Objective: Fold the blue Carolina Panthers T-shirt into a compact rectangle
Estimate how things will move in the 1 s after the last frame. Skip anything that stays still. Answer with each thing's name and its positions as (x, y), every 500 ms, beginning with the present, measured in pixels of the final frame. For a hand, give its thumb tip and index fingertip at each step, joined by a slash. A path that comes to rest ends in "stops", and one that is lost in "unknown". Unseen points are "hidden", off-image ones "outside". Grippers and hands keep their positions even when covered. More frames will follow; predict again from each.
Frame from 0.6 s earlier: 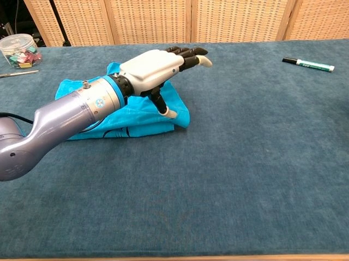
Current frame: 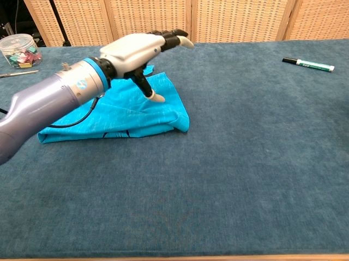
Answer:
five-fingered robot hand: (164, 100)/(193, 47) (133, 75)/(153, 14) outside

